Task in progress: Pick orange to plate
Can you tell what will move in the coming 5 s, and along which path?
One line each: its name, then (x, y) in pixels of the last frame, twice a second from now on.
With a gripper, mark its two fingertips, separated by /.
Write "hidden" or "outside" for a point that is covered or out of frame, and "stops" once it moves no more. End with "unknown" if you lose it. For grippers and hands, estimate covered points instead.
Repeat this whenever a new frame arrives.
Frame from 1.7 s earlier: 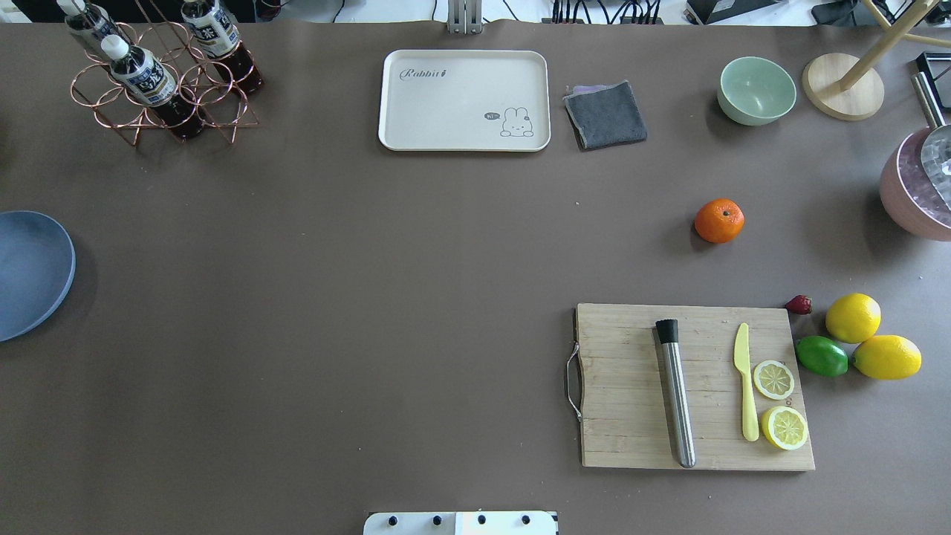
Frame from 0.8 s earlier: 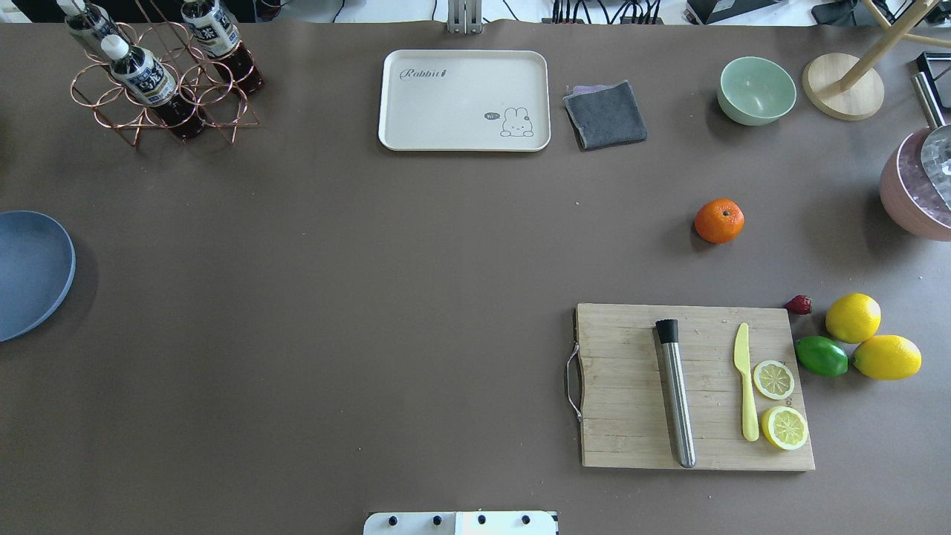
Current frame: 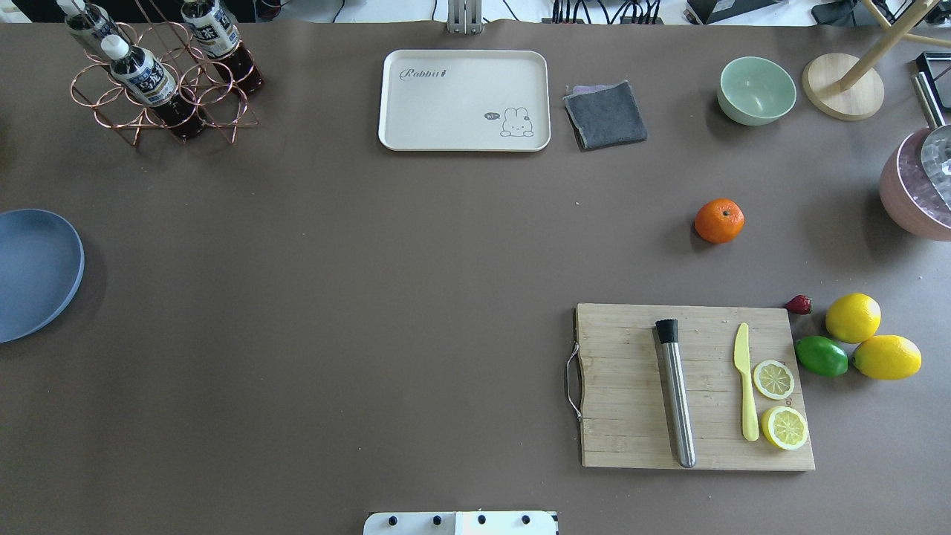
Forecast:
blue plate: (9, 276) (108, 217) (281, 201) (417, 247) (455, 272) (463, 279) (467, 283) stops
orange: (719, 220) (719, 220) (719, 220) (719, 220) (719, 220) (720, 220) (721, 221) (720, 220) (657, 212) (551, 223) (501, 248)
robot's left gripper: outside (55, 205)/(57, 205) (219, 213)/(221, 212) (348, 255)/(350, 255) (393, 284)/(395, 284) (400, 290)/(406, 290) (383, 287)/(425, 282) (380, 283)/(425, 277) (350, 256)/(394, 248) (242, 208)/(284, 206) (176, 194)/(217, 194)
robot's right gripper: outside outside (849, 165)/(900, 160) (754, 182)/(808, 176) (722, 200)/(773, 192) (710, 207)/(760, 198) (703, 216)/(752, 206) (701, 216)/(739, 210) (634, 190)/(675, 190) (496, 226)/(539, 230) (453, 262)/(495, 266)

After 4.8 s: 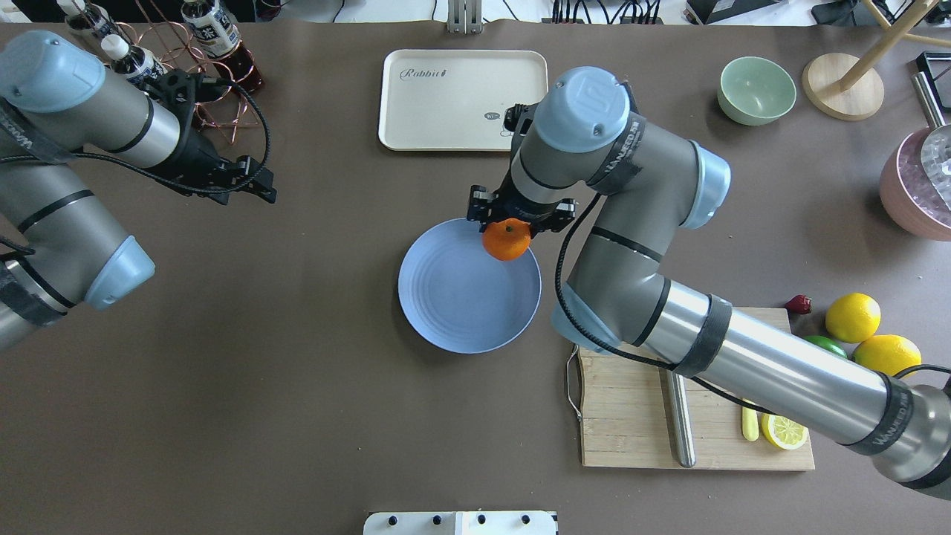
orange: (507, 238) (494, 261) (481, 284) (471, 303) stops
robot's left gripper: (197, 198)/(238, 197) (169, 192)/(210, 192) (161, 189)/(202, 189) (159, 187)/(200, 187) (96, 176)/(137, 179) outside/(10, 176) outside outside outside stops
robot's right gripper: (458, 250)/(501, 255) (453, 268)/(495, 272) (452, 288)/(494, 291) (448, 290)/(502, 293) (559, 220)/(615, 226) (820, 180)/(876, 175) outside outside stops

